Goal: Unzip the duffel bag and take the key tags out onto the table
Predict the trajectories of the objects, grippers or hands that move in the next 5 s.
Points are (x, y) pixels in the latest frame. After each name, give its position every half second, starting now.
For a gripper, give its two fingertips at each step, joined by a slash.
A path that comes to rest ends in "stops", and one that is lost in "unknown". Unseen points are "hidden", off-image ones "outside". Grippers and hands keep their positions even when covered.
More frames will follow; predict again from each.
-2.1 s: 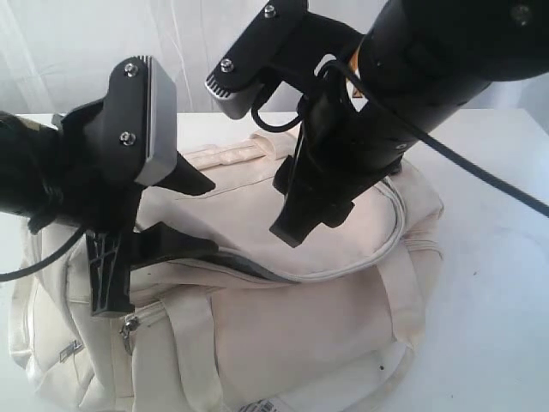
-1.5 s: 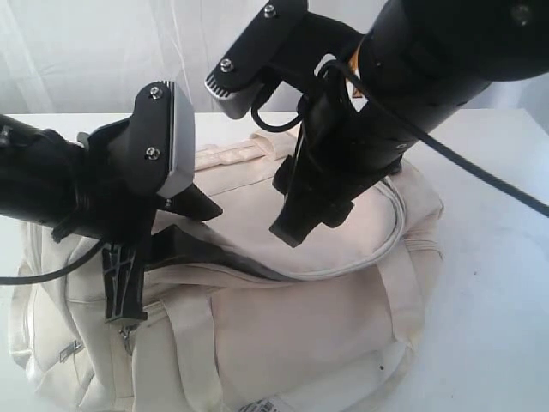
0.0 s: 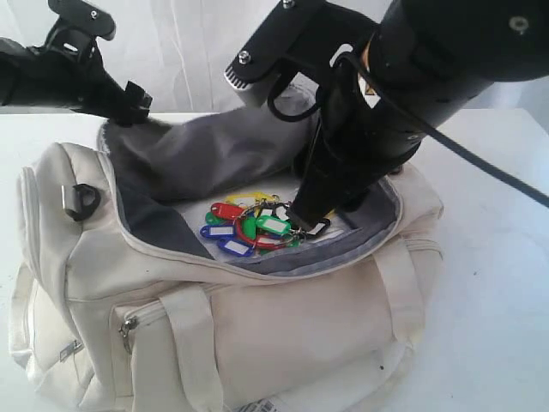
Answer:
ring of colourful key tags: (265, 224) (265, 224) (265, 224) (265, 224) (265, 224) (265, 224) (258, 224) (256, 218) (255, 212) (255, 171) (304, 183)
robot's left gripper: (98, 78)/(153, 99) (100, 110)/(103, 112) (79, 200)/(82, 201) (82, 193)/(85, 194) stops
robot's right gripper: (315, 191)/(355, 138) (312, 180)/(351, 127) (303, 168)/(331, 138) (268, 180)/(268, 180) (238, 191)/(273, 160) (255, 230)/(287, 194) (258, 240)/(280, 219) (272, 220)/(283, 208) (269, 191)/(281, 180) (272, 149)/(285, 138) (316, 146)/(331, 133)

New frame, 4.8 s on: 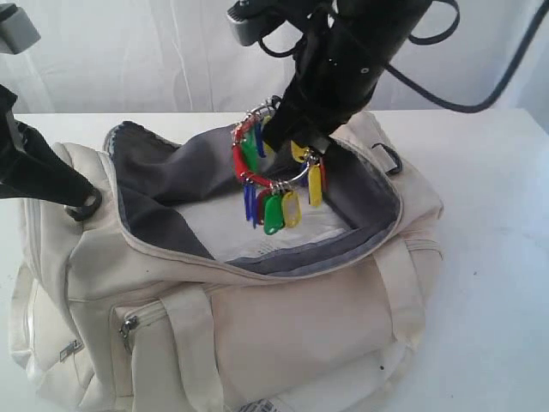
ring of colourful key tags: (278, 168) (344, 206) (480, 261) (444, 315) (429, 333) (471, 327) (473, 333) (469, 323) (468, 316) stops
robot's left gripper: (84, 195)/(87, 196) (84, 195)/(87, 196) (84, 195)/(87, 196) (85, 195)/(88, 195) (89, 193)/(92, 194) (90, 193)/(93, 194) (90, 193)/(93, 194) (90, 193)/(93, 194) (90, 193)/(93, 194) (90, 195)/(93, 195) (93, 164)/(96, 165)
robot's right gripper: (295, 142)/(309, 129) (378, 174)/(394, 158) (522, 252)/(542, 234) (446, 292)/(459, 276) (436, 280)/(443, 272) (512, 286)/(522, 280) (484, 296)/(493, 291) (463, 294)/(504, 274) (468, 223)/(509, 209) (476, 186)/(476, 186) (523, 171)/(523, 171)

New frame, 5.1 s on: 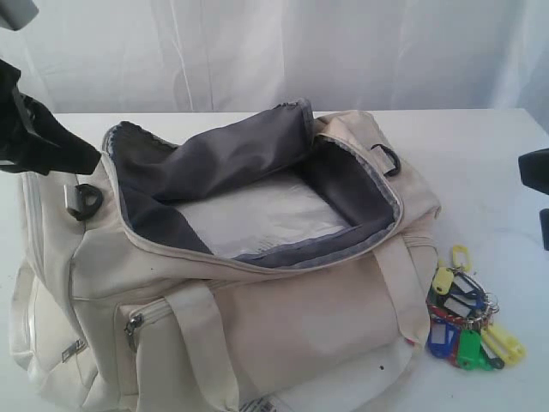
robot's left gripper: (93, 163)/(96, 164) (79, 144)/(82, 145) outside outside outside outside outside outside outside outside outside

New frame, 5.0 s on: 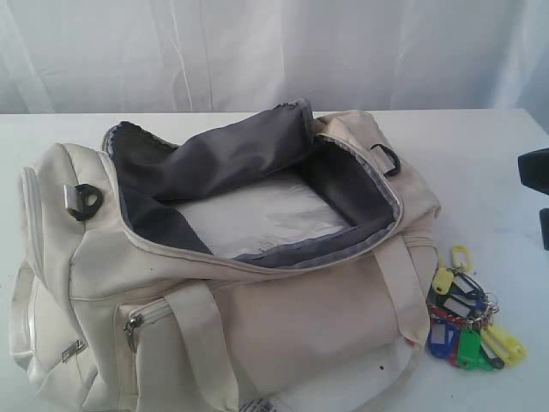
robot's right gripper: (522, 172)/(522, 172) (522, 172)/(522, 172) (522, 172)/(522, 172) (522, 172)/(522, 172) (522, 172)/(522, 172) (522, 172)/(522, 172) (543, 161)/(543, 161) outside outside outside outside

